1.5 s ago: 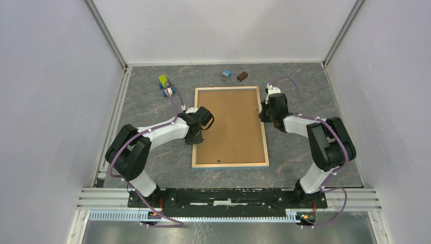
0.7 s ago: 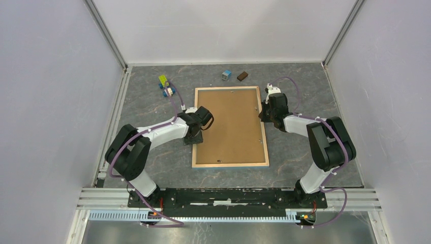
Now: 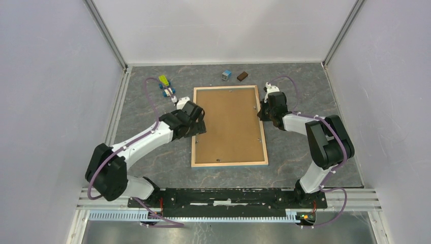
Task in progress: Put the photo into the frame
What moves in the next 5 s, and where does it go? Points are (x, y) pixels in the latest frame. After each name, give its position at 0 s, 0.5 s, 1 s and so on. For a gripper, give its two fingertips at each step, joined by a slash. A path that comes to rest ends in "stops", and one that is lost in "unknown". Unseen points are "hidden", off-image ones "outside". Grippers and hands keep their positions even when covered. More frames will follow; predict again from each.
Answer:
robot's left gripper: (184, 134)/(202, 130) (184, 140)/(200, 137) (183, 146)/(198, 144) (186, 144)/(197, 143) (186, 143)/(195, 142) (186, 143)/(195, 141) (182, 136)/(199, 131) (183, 146)/(196, 143) (185, 146)/(196, 144) (186, 145)/(195, 143) (182, 146)/(195, 144)

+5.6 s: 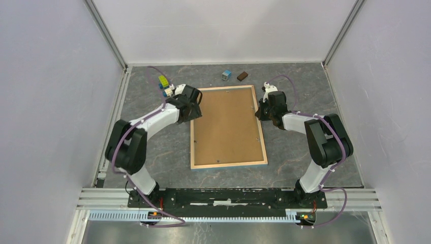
wooden picture frame with brown backing: (226, 127) (225, 127) (224, 127) (224, 127) (224, 127) (225, 128) (231, 132) (242, 135) (248, 133) (248, 129) (250, 124)
robot's left gripper: (183, 120)/(197, 116) (187, 115)/(197, 112) (183, 117)/(193, 113) (183, 116)/(191, 113) (185, 115)/(191, 113) (179, 123)/(193, 117) (196, 141)/(212, 139) (211, 164)/(225, 160) (207, 160)/(221, 155) (197, 144)/(210, 137) (200, 138)/(214, 131)
robot's right gripper: (257, 114)/(257, 114) (256, 114)/(256, 114) (255, 114)/(255, 114) (255, 114)/(255, 114) (255, 114)/(255, 114) (255, 114)/(255, 114) (262, 122)/(262, 122) (282, 137)/(282, 137) (279, 140)/(284, 143) (275, 136)/(293, 138) (265, 90)/(283, 91)

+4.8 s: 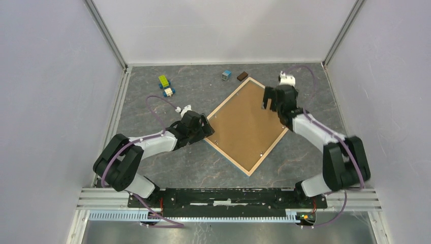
wooden picture frame with brown backing: (250, 124) (250, 124) (250, 124) (247, 128) (244, 130) (242, 127) (239, 117) stops
robot's left gripper: (200, 138)/(214, 131) (198, 140)/(212, 134) (200, 139)/(215, 133) (197, 130)/(213, 125) (194, 121)/(210, 117) (187, 134)/(204, 131) (187, 134)/(203, 131) (193, 111)/(208, 107) (192, 110)/(205, 107) (193, 107)/(201, 105) (194, 106)/(198, 105)
robot's right gripper: (267, 101)/(285, 103) (272, 84)/(288, 85) (272, 90)/(285, 92) (274, 105)/(287, 107) (275, 118)/(289, 121) (278, 112)/(288, 114) (282, 112)/(282, 112) stops

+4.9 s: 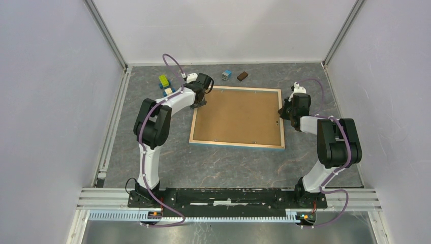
wooden picture frame with brown backing: (238, 117) (238, 117) (236, 119) (236, 119) (234, 121) (231, 123) (227, 126) (226, 126) (226, 126) (227, 127) (232, 132)
robot's left gripper: (193, 106)/(198, 104) (194, 106)/(198, 105) (190, 111)/(196, 108) (181, 122)/(196, 115) (216, 154)/(234, 152) (198, 150)/(214, 144) (184, 154)/(200, 147) (185, 153)/(199, 146) (186, 152)/(201, 145) (188, 150)/(203, 143) (190, 146)/(207, 141)
robot's right gripper: (282, 112)/(282, 112) (281, 112)/(281, 112) (280, 112)/(280, 112) (280, 112)/(280, 112) (280, 112)/(280, 112) (266, 131)/(273, 131) (255, 116)/(273, 112) (237, 95)/(251, 88) (237, 99)/(243, 95) (239, 99)/(242, 97) (249, 107)/(252, 106)

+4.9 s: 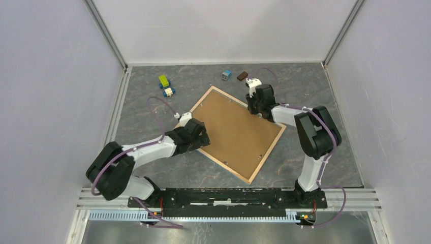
robot's left gripper: (191, 146)/(207, 140) (196, 130)/(213, 127) (194, 116)/(211, 115) (188, 122)/(205, 118) (189, 122)/(203, 115) (190, 118)/(203, 111) (194, 116)/(202, 112) (196, 115)/(200, 112) (195, 117)/(199, 114) (192, 121)/(199, 116) (193, 117)/(201, 111)
robot's right gripper: (250, 108)/(253, 107) (264, 117)/(268, 116) (262, 123)/(269, 121) (263, 120)/(274, 119) (266, 117)/(266, 117) stops

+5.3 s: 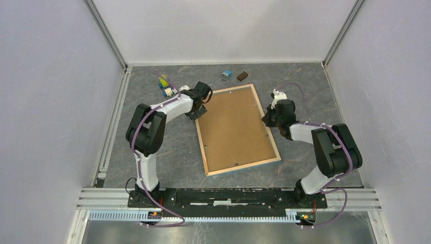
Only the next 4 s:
robot's left gripper: (193, 120)/(200, 115) (193, 120)/(200, 114) (193, 119)/(199, 114) (193, 119)/(198, 114) (193, 118)/(198, 114) (187, 125)/(201, 117) (196, 139)/(208, 136) (199, 143)/(207, 140) (201, 142)/(204, 141)

